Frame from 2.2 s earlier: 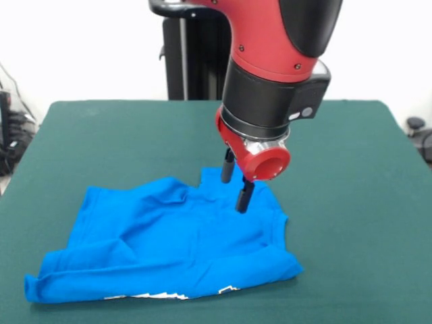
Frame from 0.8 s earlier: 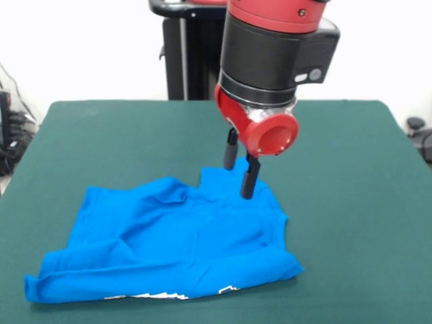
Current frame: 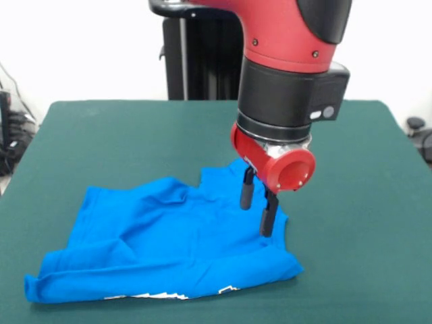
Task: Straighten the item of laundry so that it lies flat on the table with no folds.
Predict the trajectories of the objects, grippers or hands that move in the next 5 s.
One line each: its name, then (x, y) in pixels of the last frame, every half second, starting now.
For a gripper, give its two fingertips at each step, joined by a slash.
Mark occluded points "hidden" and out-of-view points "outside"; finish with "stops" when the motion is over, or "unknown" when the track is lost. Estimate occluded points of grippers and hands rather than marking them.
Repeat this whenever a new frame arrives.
gripper: (262, 234)/(247, 214) (255, 243)/(242, 222) (250, 242)/(236, 221) (248, 239)/(233, 219) (253, 244)/(238, 224) (242, 253)/(228, 235) (243, 251)/(229, 234) (234, 247)/(221, 230) (236, 249)/(223, 232) stops

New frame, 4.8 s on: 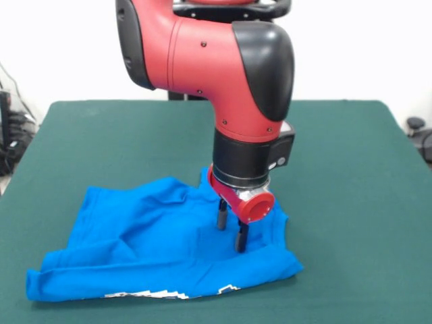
blue t-shirt: (173, 239) (173, 239) (173, 239) (173, 238) (173, 239) (174, 239) (180, 240) (192, 248) (204, 257) (207, 260) (209, 262)
gripper: (237, 250)/(224, 233) (237, 250)/(224, 233) (237, 250)/(224, 233) (232, 243)/(232, 243) (232, 244)/(232, 244) (232, 243)/(232, 243) (243, 243)/(243, 243) (258, 257)/(258, 257) (269, 275)/(269, 275) (273, 280)/(272, 279) (284, 281)/(265, 260)

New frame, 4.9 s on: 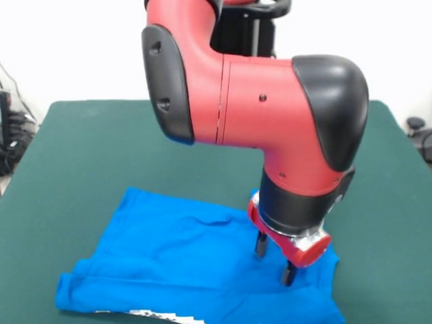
gripper: (283, 286)/(264, 264) (285, 274)/(266, 253) (282, 266)/(263, 246) (272, 267)/(254, 247) (271, 271)/(253, 253) (272, 270)/(253, 253) (271, 270)/(253, 253) (271, 269)/(253, 252) (274, 259)/(256, 242) (287, 241)/(269, 225) (288, 241)/(270, 224)

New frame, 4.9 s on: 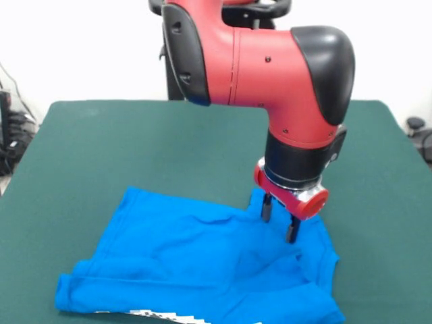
gripper: (288, 241)/(270, 224) (284, 242)/(266, 225) (280, 236)/(264, 218) (277, 233)/(265, 214) (258, 242)/(251, 221) (247, 252)/(241, 231) (247, 252)/(241, 230) (247, 251)/(240, 228) (254, 246)/(247, 224) (266, 242)/(258, 219) (268, 240)/(260, 217)

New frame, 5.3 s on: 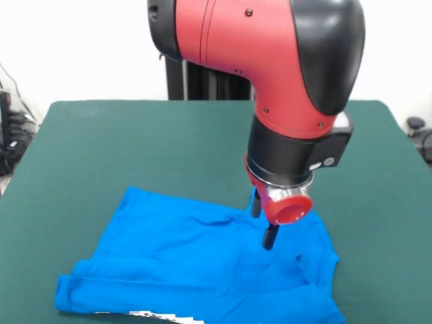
gripper: (264, 246)/(256, 222) (252, 270)/(244, 246) (246, 285)/(239, 261) (247, 287)/(240, 262) (246, 276)/(239, 251) (244, 258)/(237, 234) (245, 258)/(238, 233) (243, 263)/(235, 239) (241, 258)/(234, 235) (242, 255)/(236, 232) (253, 254)/(245, 232)

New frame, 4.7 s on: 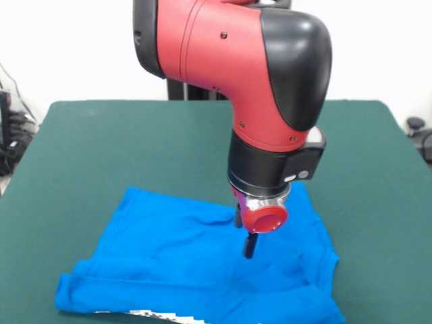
gripper: (246, 255)/(239, 232) (256, 254)/(248, 232) (256, 254)/(248, 232) (255, 255)/(247, 232) (256, 257)/(248, 234) (256, 257)/(248, 234) (256, 257)/(248, 234) (256, 255)/(248, 232) (251, 255)/(243, 232) (254, 257)/(245, 235) (257, 248)/(247, 226)

